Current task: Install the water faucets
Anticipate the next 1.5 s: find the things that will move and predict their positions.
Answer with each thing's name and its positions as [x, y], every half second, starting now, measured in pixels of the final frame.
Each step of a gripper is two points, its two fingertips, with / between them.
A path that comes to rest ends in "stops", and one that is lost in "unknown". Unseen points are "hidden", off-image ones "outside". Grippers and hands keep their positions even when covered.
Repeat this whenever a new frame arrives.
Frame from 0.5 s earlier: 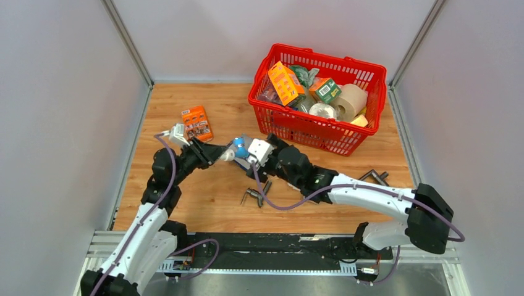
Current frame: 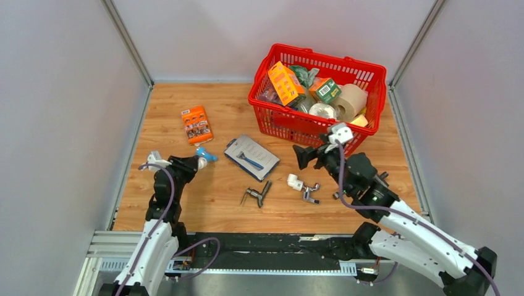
blue faucet with white elbow fitting: [204, 159] [198, 166] stops
robot's left gripper: [192, 161]/[195, 156] [173, 170]/[186, 155] [135, 142]/[156, 129] [103, 150]/[129, 135]
robot's right gripper: [294, 146]/[318, 134] [343, 142]/[371, 145] [378, 145]/[408, 153] [399, 145]/[430, 156]

